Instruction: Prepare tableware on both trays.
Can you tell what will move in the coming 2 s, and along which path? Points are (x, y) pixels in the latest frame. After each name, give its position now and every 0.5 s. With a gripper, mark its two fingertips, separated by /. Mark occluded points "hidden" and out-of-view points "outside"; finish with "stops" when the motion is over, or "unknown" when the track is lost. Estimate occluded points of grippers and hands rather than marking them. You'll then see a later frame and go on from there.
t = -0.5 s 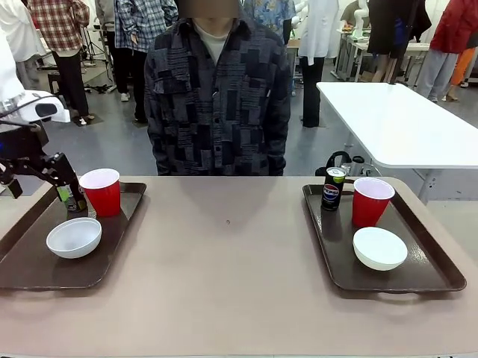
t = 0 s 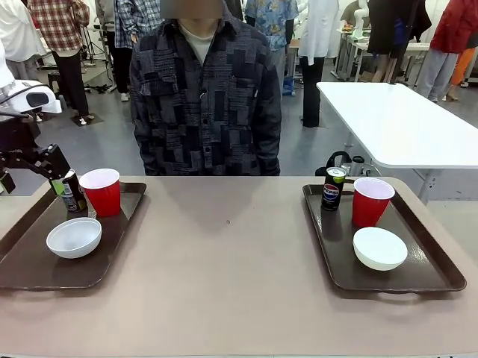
robot's left gripper: (57, 193)/(13, 192) (58, 195)/(15, 194) (58, 182)/(24, 189) (19, 176)/(8, 195) outside

